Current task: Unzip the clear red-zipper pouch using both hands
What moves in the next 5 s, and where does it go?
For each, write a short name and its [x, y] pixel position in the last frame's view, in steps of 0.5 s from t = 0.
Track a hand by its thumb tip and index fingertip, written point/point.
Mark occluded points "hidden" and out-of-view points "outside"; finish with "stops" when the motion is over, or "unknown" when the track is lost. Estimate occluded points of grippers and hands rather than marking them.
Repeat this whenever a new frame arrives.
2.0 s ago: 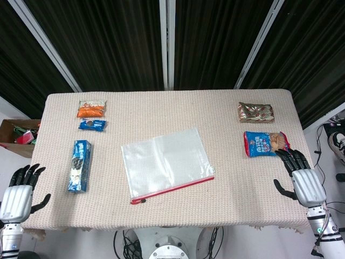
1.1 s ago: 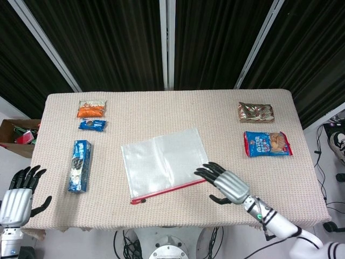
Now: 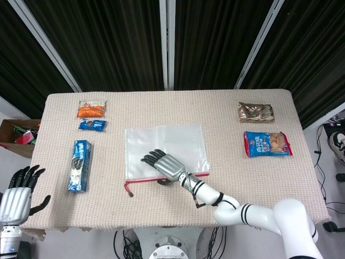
left robot hand: [50, 196]/[45, 169] [47, 197]/[42, 170] [45, 198]/[40, 172] [45, 198]/[39, 172] [45, 198]/[39, 172] [46, 198]/[40, 172] [65, 193]/[64, 166] [106, 180]/[110, 155] [128, 183]/[132, 159] [135, 186]/[139, 163] [137, 187]/[141, 167]
right robot hand: [158, 181]/[141, 160] [143, 187]/[127, 173] [133, 189]/[119, 182] [127, 187]/[118, 181] [126, 186]/[117, 182] [125, 186]/[116, 182] [130, 185]/[123, 181] [138, 186]/[131, 181] [138, 185]/[130, 181] [136, 185]/[128, 180] [136, 183]/[128, 179]

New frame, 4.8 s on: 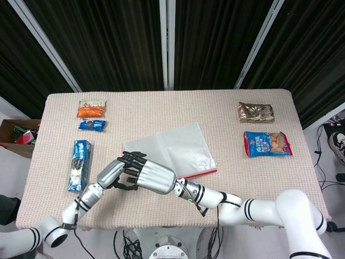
clear pouch with red zipper: [169, 154] [169, 154] [169, 154] [167, 154] [164, 154] [162, 154] [161, 153] [161, 152] [163, 152] [168, 152] [173, 153]
left robot hand: [136, 188]/[140, 165] [139, 186]/[141, 168] [140, 184]/[141, 170] [140, 181]/[140, 172] [140, 178]/[138, 174] [137, 176]/[136, 172] [133, 173]/[131, 169] [130, 171]/[127, 167] [129, 171]/[126, 168] [130, 175]/[131, 163] [107, 176]/[109, 153]
right robot hand: [135, 184]/[127, 180] [136, 183]/[128, 178] [139, 182]/[131, 177] [145, 181]/[138, 177] [151, 180]/[145, 175] [156, 180]/[150, 175] [169, 179]/[163, 174] [193, 176]/[188, 170] [216, 172]/[212, 165] [224, 174]/[219, 165] [241, 173]/[236, 156]

